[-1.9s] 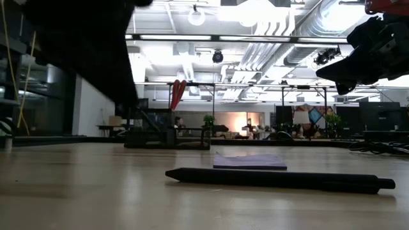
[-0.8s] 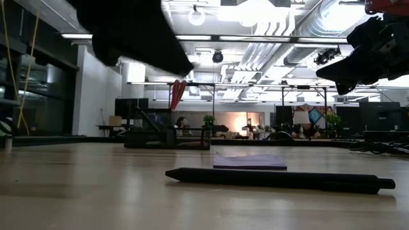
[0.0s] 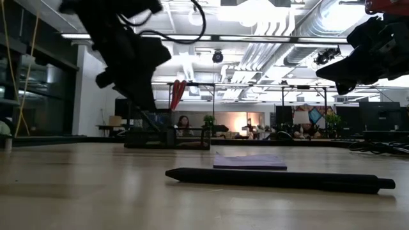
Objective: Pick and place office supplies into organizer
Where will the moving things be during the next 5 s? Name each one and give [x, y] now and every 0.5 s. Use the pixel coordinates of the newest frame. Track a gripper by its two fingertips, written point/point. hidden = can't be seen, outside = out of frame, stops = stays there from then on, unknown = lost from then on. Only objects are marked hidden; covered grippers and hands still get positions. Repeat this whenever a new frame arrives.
robot's left gripper: [150, 104]/[152, 104] [149, 116]/[151, 115] [149, 116]/[151, 115] [154, 113]/[158, 112] [154, 112]/[163, 111] [169, 98]/[170, 97] [186, 98]/[181, 96] [226, 90]/[218, 86] [253, 106]/[248, 105] [292, 101]/[290, 96] [312, 123]/[313, 125]

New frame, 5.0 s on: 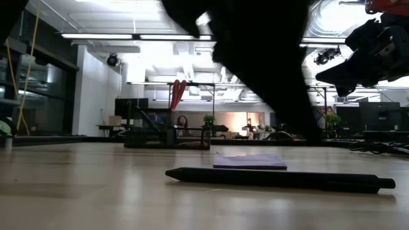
black click pen: [281, 180] [279, 179] [279, 179] [280, 178] [280, 175] [274, 161] [283, 126] [262, 105] [202, 68] [180, 64] [169, 70]
robot's left gripper: [312, 123]/[313, 125] [293, 159]/[291, 170] [276, 164]/[273, 173] [274, 167]/[273, 171] [278, 165]/[278, 165] [278, 153]/[278, 153] [277, 114]/[277, 115] [281, 100]/[282, 101] [205, 52]/[205, 52] [181, 41]/[181, 41] [171, 61]/[171, 61]

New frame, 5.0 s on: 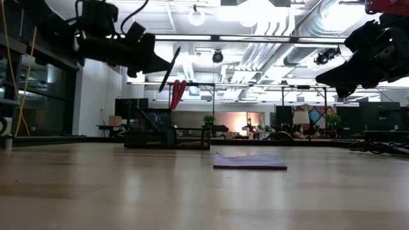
black click pen: [169, 70] [164, 85] [163, 94] [166, 104] [168, 105] [169, 106] [169, 110] [164, 117] [162, 121] stops
robot's left gripper: [171, 61]/[171, 61] [162, 75]/[162, 75] [161, 87]/[162, 87] [168, 96]/[168, 96] [167, 98]/[169, 97] [168, 88]/[171, 86] [173, 93]/[177, 91] [174, 93]/[174, 93] [176, 89]/[177, 88] [172, 90]/[174, 88] [175, 76]/[173, 73]

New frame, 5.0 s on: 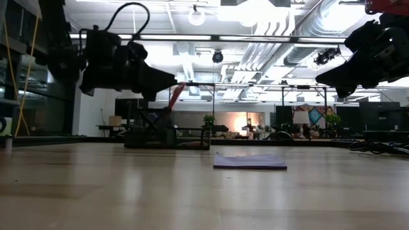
robot's left gripper: [175, 76]/[173, 73] [172, 66]/[170, 63] [140, 63]/[134, 59] [61, 35]/[36, 29] [119, 73]/[109, 68] [203, 95]/[201, 94] [254, 94]/[251, 98] [233, 117]/[229, 112] [242, 102]/[265, 87] [249, 104]/[255, 93] [238, 116]/[240, 113]

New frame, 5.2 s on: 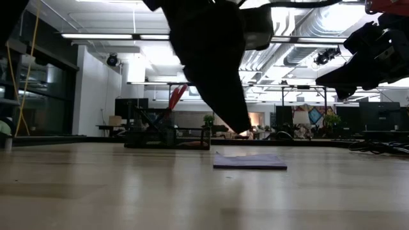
purple sticky note pad: [249, 162] [249, 162] [248, 162] [249, 163] [250, 162] [251, 157] [250, 152] [246, 150] [243, 148] [228, 114] [218, 88]
robot's left gripper: [242, 122]/[246, 119] [244, 144]/[250, 144] [243, 150]/[252, 154] [248, 149]/[254, 155] [245, 161]/[255, 174] [247, 164]/[253, 175] [246, 159]/[254, 168] [245, 147]/[252, 154] [243, 144]/[252, 153] [240, 113]/[246, 113] [222, 88]/[223, 86]

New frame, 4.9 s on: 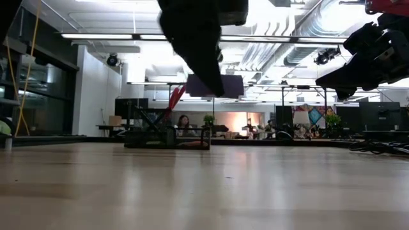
purple sticky note pad: [215, 86] [227, 94] [224, 95] [221, 96] [220, 82] [214, 86] [207, 98] [205, 101] [207, 96] [198, 98] [198, 101]
robot's left gripper: [220, 89]/[220, 89] [226, 96]/[241, 87] [221, 98]/[239, 88] [215, 100]/[233, 90] [213, 85]/[232, 77] [208, 83]/[226, 78] [204, 99]/[224, 95] [197, 105]/[217, 102] [205, 93]/[220, 97] [191, 92]/[193, 102] [196, 94]/[193, 105]

